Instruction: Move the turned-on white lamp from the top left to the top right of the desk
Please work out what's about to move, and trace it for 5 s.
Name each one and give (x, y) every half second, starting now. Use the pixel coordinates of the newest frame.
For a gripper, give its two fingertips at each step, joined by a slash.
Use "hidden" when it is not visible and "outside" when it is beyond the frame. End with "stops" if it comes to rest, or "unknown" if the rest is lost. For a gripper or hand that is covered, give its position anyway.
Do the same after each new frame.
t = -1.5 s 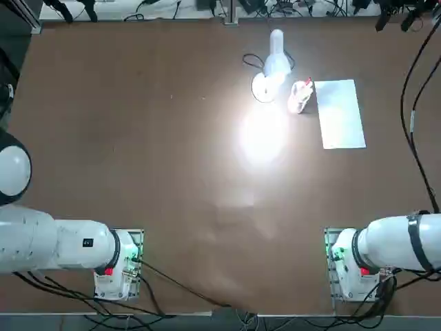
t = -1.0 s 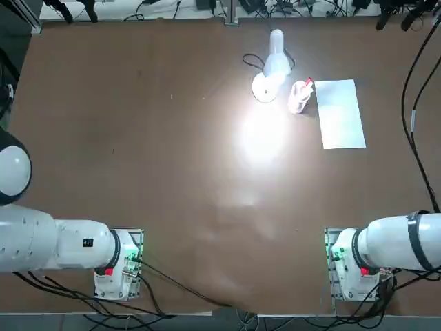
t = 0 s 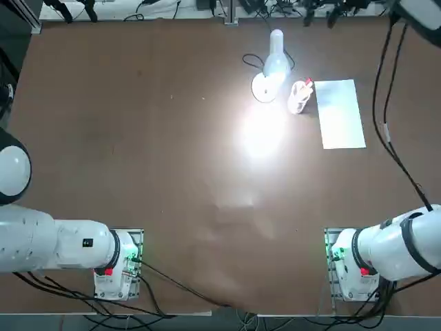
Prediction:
white desk lamp: (273, 68) (273, 68) (273, 68) (273, 68) (273, 68) (273, 68) (273, 68) (273, 68) (276, 57) (291, 30) (319, 17)
right gripper: (306, 26)/(330, 27) (291, 32)/(314, 34) (276, 39)/(297, 41) (268, 43)/(288, 46) (267, 45)/(287, 49) (266, 47)/(286, 50) (268, 47)/(285, 50) (270, 48)/(283, 50) (277, 28)/(290, 30) (284, 10)/(297, 12) outside

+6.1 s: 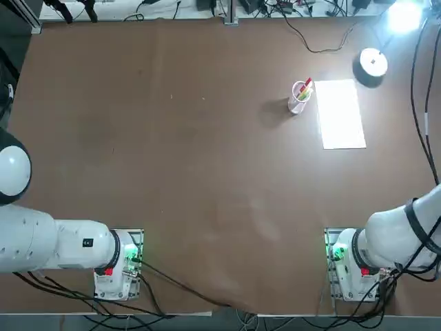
white desk lamp: (392, 33) (389, 37) (387, 41) stops
right gripper: outside outside (401, 8)/(413, 14) (399, 10)/(412, 16) (396, 13)/(408, 19) (393, 16)/(405, 22) (391, 15)/(408, 23) (393, 12)/(413, 21) (396, 9)/(417, 19) outside (382, 17)/(407, 18)

